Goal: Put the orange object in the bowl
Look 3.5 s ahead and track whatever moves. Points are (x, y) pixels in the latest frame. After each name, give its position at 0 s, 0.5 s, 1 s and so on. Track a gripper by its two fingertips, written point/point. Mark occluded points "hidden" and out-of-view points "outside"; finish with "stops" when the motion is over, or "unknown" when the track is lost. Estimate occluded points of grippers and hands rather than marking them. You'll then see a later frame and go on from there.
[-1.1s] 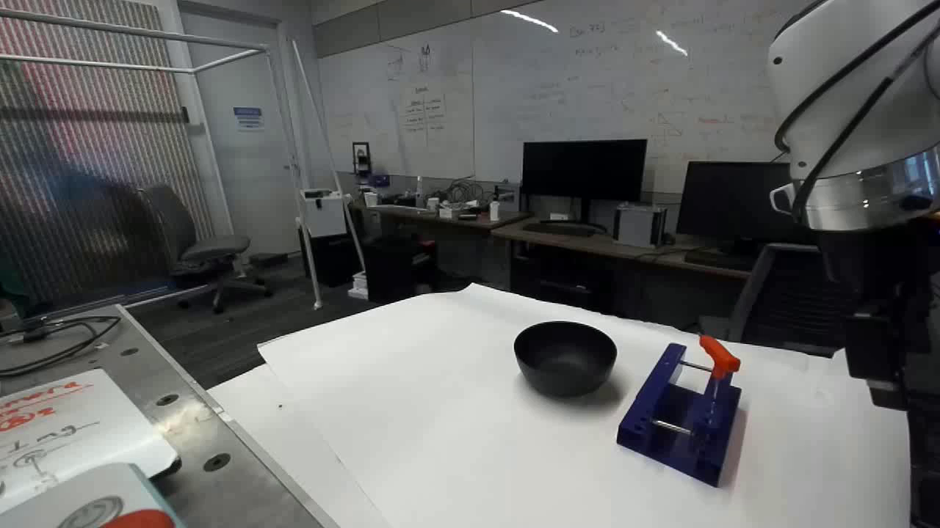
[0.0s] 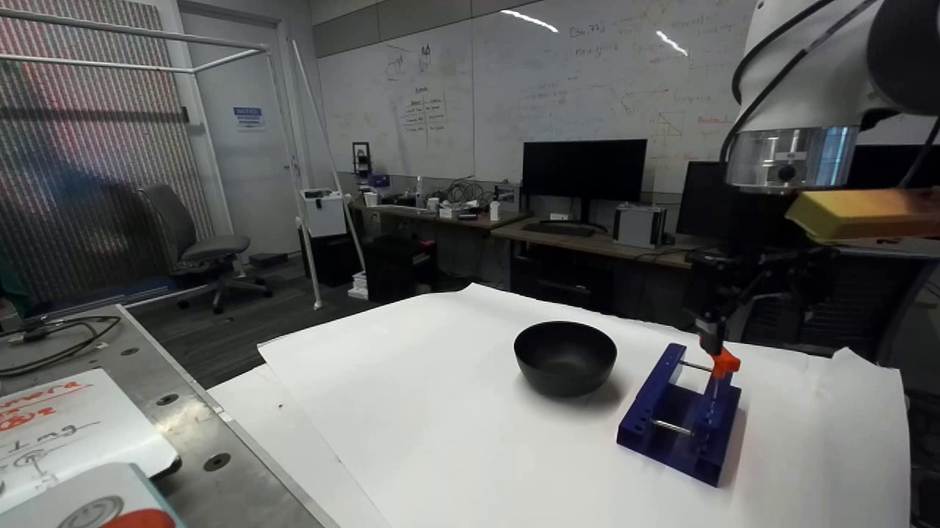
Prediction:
orange T-handle hex key: (717, 370) (717, 370) (717, 370) (730, 359) (703, 323) (657, 276) (602, 295) (577, 335)
gripper: (783, 342)/(713, 353) (750, 340)/(679, 341) (731, 360)/(691, 361) (731, 358)/(715, 358) (736, 302)/(719, 302) (672, 254)/(657, 249) (611, 280)/(600, 273) (582, 334)/(571, 328)

